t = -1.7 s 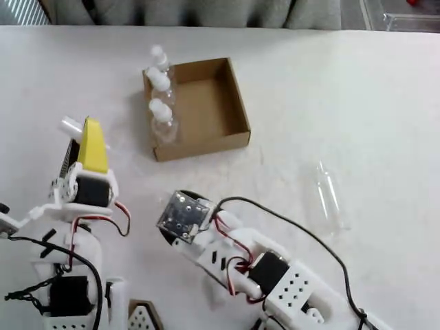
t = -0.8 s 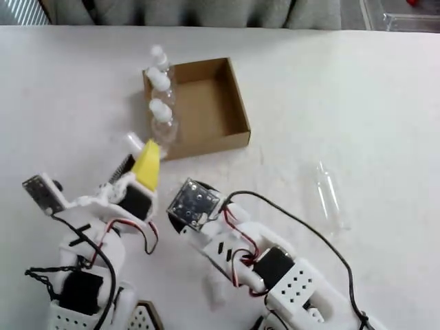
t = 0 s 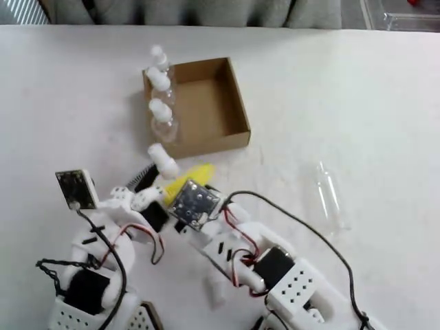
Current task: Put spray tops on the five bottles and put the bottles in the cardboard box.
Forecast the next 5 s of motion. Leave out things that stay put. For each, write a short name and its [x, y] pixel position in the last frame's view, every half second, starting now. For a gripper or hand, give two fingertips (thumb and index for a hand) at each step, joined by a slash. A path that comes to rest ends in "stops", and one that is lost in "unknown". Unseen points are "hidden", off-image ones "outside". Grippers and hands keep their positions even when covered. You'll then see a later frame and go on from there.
clear plastic bottle: [185, 200] [193, 204] [230, 179] [221, 152] [200, 141] [181, 143] [189, 140] [213, 107] [217, 81] [218, 73] [216, 76]
white spray top: [164, 164] [173, 171] [215, 139] [219, 104] [210, 90] [205, 96] [224, 105] [240, 73] [235, 43] [228, 34] [221, 35]
left gripper: [157, 164]/[213, 166] [140, 160]/[197, 158] [134, 159]/[192, 155] [134, 157]/[154, 156] [160, 168]/[165, 169] [188, 179]/[193, 183] [179, 177]/[183, 180] [139, 183]/[145, 183] [106, 186]/[112, 186] [93, 187]/[98, 188] [93, 187]/[98, 188]
right gripper: [173, 204]/[194, 183] [176, 202]/[199, 181] [202, 166]/[231, 148] [198, 132]/[232, 118] [184, 116]/[220, 107] [172, 118]/[210, 112] [184, 118]/[223, 115] [208, 81]/[241, 81] [207, 58]/[238, 57] [204, 51]/[234, 49] [200, 52]/[231, 49]
hand on the right: outside outside outside outside outside outside outside outside [240, 318]/[237, 301] [239, 303]/[233, 288] [237, 286]/[228, 274]

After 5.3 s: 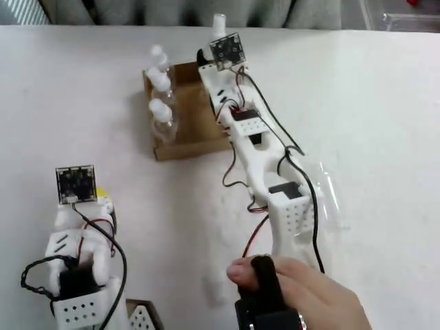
clear plastic bottle: [215, 76] [215, 81] [214, 82] stops
white spray top: [219, 33] [218, 41] [217, 42] [218, 42] [223, 41] [224, 41] [223, 41] [223, 43] [224, 48] stops
right gripper: [200, 49]/[230, 47] [200, 58]/[230, 54] [200, 58]/[230, 54] [201, 59]/[231, 52] [202, 61]/[234, 46] [202, 65]/[236, 50] [201, 66]/[234, 50] [202, 68]/[235, 52] [203, 75]/[238, 59] [204, 75]/[241, 59] [204, 75]/[248, 60]
hand on the right: [236, 284]/[228, 272] [236, 286]/[226, 273] [236, 287]/[225, 273] [236, 286]/[226, 268] [236, 281]/[231, 261] [236, 288]/[223, 266] [237, 288]/[225, 267] [237, 292]/[225, 270] [234, 305]/[222, 284] [235, 305]/[223, 284] [239, 304]/[230, 283]

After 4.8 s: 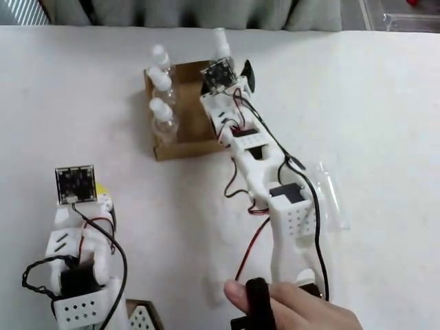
cardboard box: [197, 109] [197, 109] [197, 109] [197, 109] [197, 109] [197, 109] [196, 111] [192, 114] [187, 118] [182, 123] [183, 128]
clear plastic bottle: [217, 85] [217, 85] [211, 87] [209, 87] [208, 87] [207, 87] [206, 90] [204, 95] [203, 103] [202, 113] [205, 121]
white spray top: [222, 46] [222, 46] [219, 52] [219, 52] [219, 52] [219, 52] [220, 52] [219, 52] [227, 54] [234, 56] [237, 58]
clear bottle with spray top: [164, 76] [164, 76] [164, 76] [164, 76] [164, 76] [164, 76] [164, 77] [163, 78] [164, 80] [166, 83] [169, 87]
clear bottle with spray top: [163, 96] [163, 96] [163, 96] [163, 96] [163, 96] [163, 96] [162, 97] [159, 98] [158, 100] [157, 102] [159, 107]
clear bottle with spray top: [164, 123] [164, 123] [164, 123] [164, 123] [164, 123] [164, 123] [161, 124] [156, 125] [149, 126] [143, 128] [144, 132]
right gripper: [204, 75]/[247, 60] [205, 75]/[248, 61] [208, 69]/[252, 57] [217, 68]/[255, 57] [226, 66]/[258, 57] [231, 69]/[258, 61] [232, 86]/[256, 78] [229, 104]/[252, 96] [225, 115]/[247, 107] [221, 125]/[243, 117] [221, 130]/[243, 122]
hand on the right: [237, 305]/[225, 283] [242, 301]/[238, 282] [241, 308]/[237, 289] [250, 310]/[247, 284] [259, 313]/[257, 279] [260, 319]/[258, 295] outside outside outside outside outside

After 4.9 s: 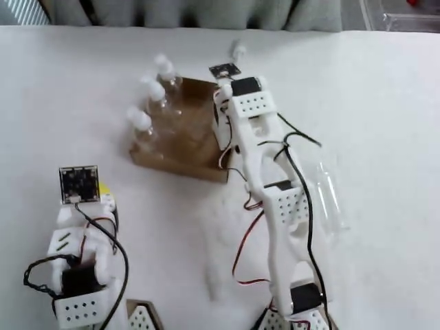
clear plastic bottle: [205, 120] [207, 125] [209, 128] stops
clear bottle with spray top: [144, 131] [144, 134] [145, 137] [147, 140] stops
right gripper: [221, 130]/[243, 122] [221, 132]/[243, 123] [222, 131]/[243, 122] [233, 118]/[254, 109] [251, 94]/[272, 85] [250, 75]/[271, 67] [243, 75]/[263, 68] [254, 75]/[274, 70] [270, 88]/[290, 86] [270, 121]/[289, 119] [262, 141]/[281, 138]
hand on the right: outside outside outside outside outside [285, 325]/[280, 297] [281, 308]/[278, 279] [299, 297]/[293, 277] [320, 298]/[308, 287] outside outside

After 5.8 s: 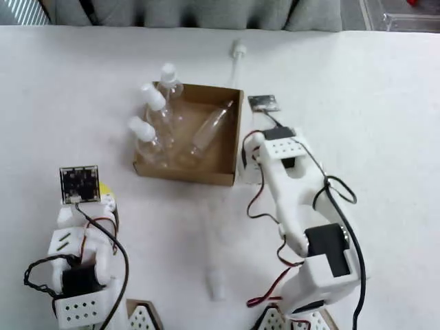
cardboard box: [188, 134] [183, 134] [178, 135] stops
clear plastic bottle: [211, 129] [204, 132] [197, 134] stops
clear bottle with spray top: [159, 113] [153, 110] [146, 107] stops
clear bottle with spray top: [148, 142] [138, 136] [127, 131] stops
left gripper: [95, 181]/[100, 182] [95, 181]/[100, 182] [95, 181]/[100, 182] [99, 181]/[104, 182] [106, 187]/[112, 187] [120, 199]/[125, 201] [119, 201]/[124, 203] [122, 205]/[127, 206] [122, 206]/[127, 207] [119, 206]/[124, 207] [108, 207]/[113, 208]
right gripper: [250, 172]/[267, 168] [231, 176]/[247, 171] [212, 180]/[227, 174] [240, 199]/[251, 194] [255, 209]/[264, 205] [254, 206]/[262, 204] [254, 206]/[262, 204] [254, 206]/[262, 204] [254, 206]/[262, 204] [254, 206]/[262, 204] [254, 202]/[261, 199]
hand on the right: outside outside outside outside outside outside [254, 115]/[252, 80] [294, 131]/[271, 113] [423, 258]/[392, 209] outside outside

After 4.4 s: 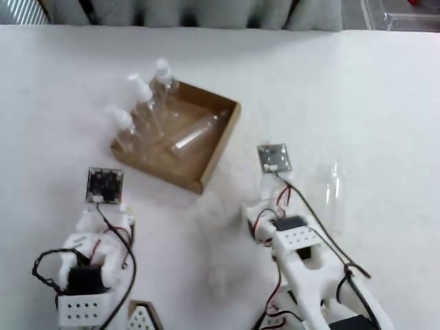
left gripper: [122, 206]/[127, 207] [108, 207]/[113, 208] [107, 207]/[113, 208] [107, 207]/[112, 208] [107, 207]/[112, 208] [107, 207]/[112, 208] [108, 203]/[114, 205] [111, 192]/[117, 193] [114, 181]/[120, 182] [139, 167]/[145, 169] [179, 153]/[185, 155]
right gripper: [254, 206]/[262, 204] [253, 206]/[261, 204] [256, 185]/[264, 183] [259, 164]/[267, 162] [272, 153]/[280, 151] [269, 152]/[277, 149] [267, 153]/[276, 149] [267, 153]/[278, 149] stops

